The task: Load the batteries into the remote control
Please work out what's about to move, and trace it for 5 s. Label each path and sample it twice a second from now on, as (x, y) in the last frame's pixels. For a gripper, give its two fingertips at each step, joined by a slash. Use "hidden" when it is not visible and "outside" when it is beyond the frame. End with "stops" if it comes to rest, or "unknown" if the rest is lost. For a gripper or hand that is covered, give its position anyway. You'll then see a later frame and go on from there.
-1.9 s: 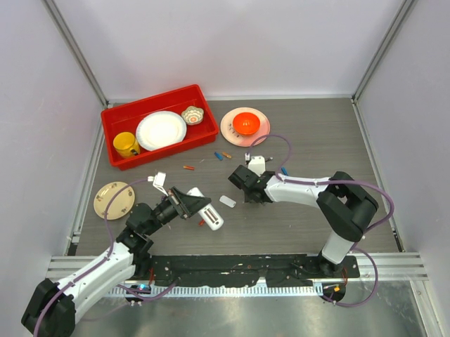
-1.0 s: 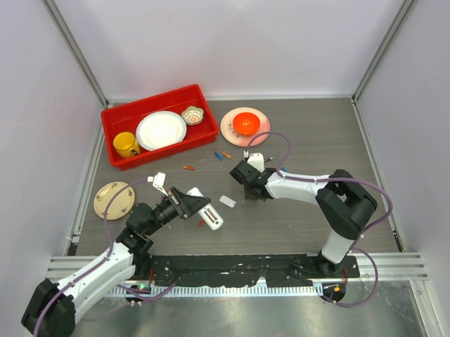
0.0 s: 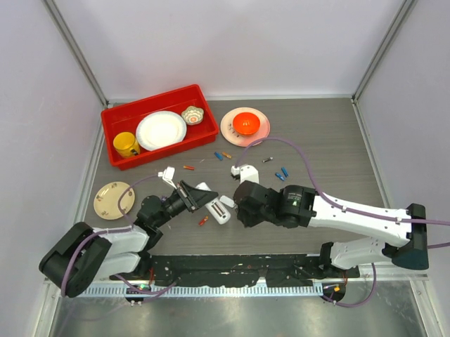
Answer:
white remote control: (213, 203) (220, 204) (223, 208) (224, 209) (224, 209) (225, 209) (225, 208) (224, 205) (225, 209) stops
robot's left gripper: (216, 194)/(217, 193) (225, 194)/(225, 193) (229, 200)/(229, 199) (229, 200)/(229, 199) (230, 200)/(230, 199) (230, 200)/(231, 199) (231, 199)/(231, 198) (229, 195)/(229, 193) (231, 200)/(231, 199) stops
robot's right gripper: (241, 215)/(241, 215) (237, 222)/(237, 222) (230, 222)/(231, 222) (229, 220)/(230, 220) (229, 219)/(230, 219) (229, 219)/(230, 219) (230, 218)/(230, 218) (229, 215)/(229, 214) (228, 220)/(229, 220) stops

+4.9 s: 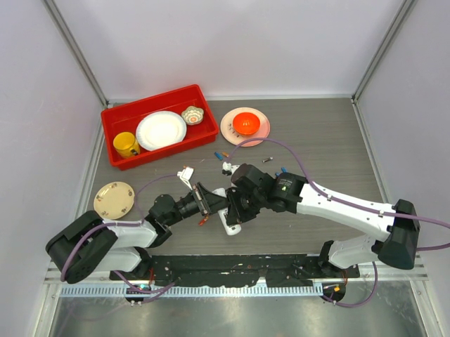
robot's right gripper: (229, 222)/(230, 221) (228, 221)/(230, 220) (228, 219)/(231, 219) (228, 218)/(231, 217) (226, 213)/(229, 212) (225, 212)/(229, 210) (223, 212)/(230, 210) (222, 211)/(231, 209) (223, 211)/(232, 208) (225, 209)/(235, 206) (231, 192)/(241, 189)

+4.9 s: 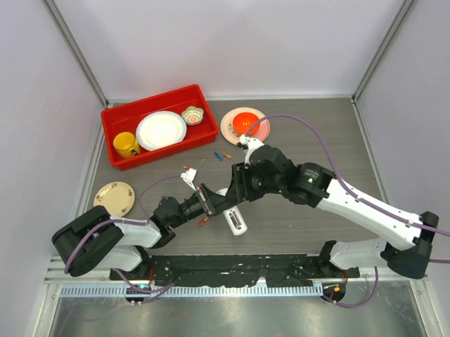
white remote control: (231, 211) (227, 206) (226, 204) (228, 207) (227, 209) (226, 209) (227, 210) (229, 207) (229, 203) stops
black battery: (235, 219) (231, 214) (229, 213) (230, 215) (229, 217) (229, 218) (229, 218) (232, 215) (233, 210) hidden hidden
robot's left gripper: (237, 201)/(237, 200) (231, 193)/(230, 192) (229, 192)/(228, 190) (232, 197)/(231, 194) (232, 199)/(231, 196) (232, 199)/(231, 196) (232, 200)/(232, 197) (233, 197)/(233, 195) (232, 192)/(232, 190) stops
robot's right gripper: (228, 195)/(238, 191) (236, 196)/(250, 193) (230, 207)/(239, 202) (228, 215)/(237, 209) (228, 217)/(236, 212) (229, 221)/(236, 215) (234, 205)/(243, 201) (237, 186)/(247, 184) (233, 212)/(243, 207) (230, 213)/(239, 209) (229, 212)/(236, 209)

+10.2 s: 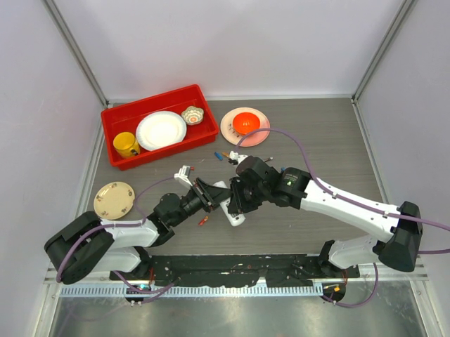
white remote control: (229, 204) (229, 205) (230, 205) (227, 200) (209, 187) (209, 188) (215, 193) (205, 194) (201, 197) stops
black battery: hidden hidden hidden (249, 325) (238, 335) (241, 332) stops
robot's left gripper: (234, 192)/(234, 190) (233, 194)/(234, 192) (234, 194)/(235, 192) (232, 188)/(232, 187) (210, 175)/(210, 173) (206, 175)/(205, 173) (219, 183)/(218, 180) (209, 180)/(208, 178) (206, 185)/(206, 184) stops
robot's right gripper: (229, 211)/(231, 211) (229, 213)/(231, 212) (226, 214)/(231, 213) (223, 210)/(230, 208) (230, 190)/(242, 185) (230, 185)/(247, 183) (219, 197)/(232, 195) (242, 179)/(261, 179) (228, 154)/(241, 152) (224, 154)/(235, 151) (228, 156)/(235, 154)

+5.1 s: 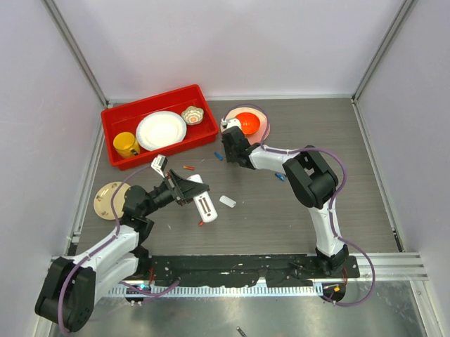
robot's right gripper: (229, 155)/(234, 154) (232, 157)/(235, 157) (244, 174)/(246, 174) (260, 194)/(262, 195) (257, 192)/(259, 194) (254, 190)/(258, 195) (244, 181)/(257, 191) (252, 186)/(270, 183) (250, 193)/(267, 185) (250, 193)/(264, 186) (252, 192)/(262, 187)

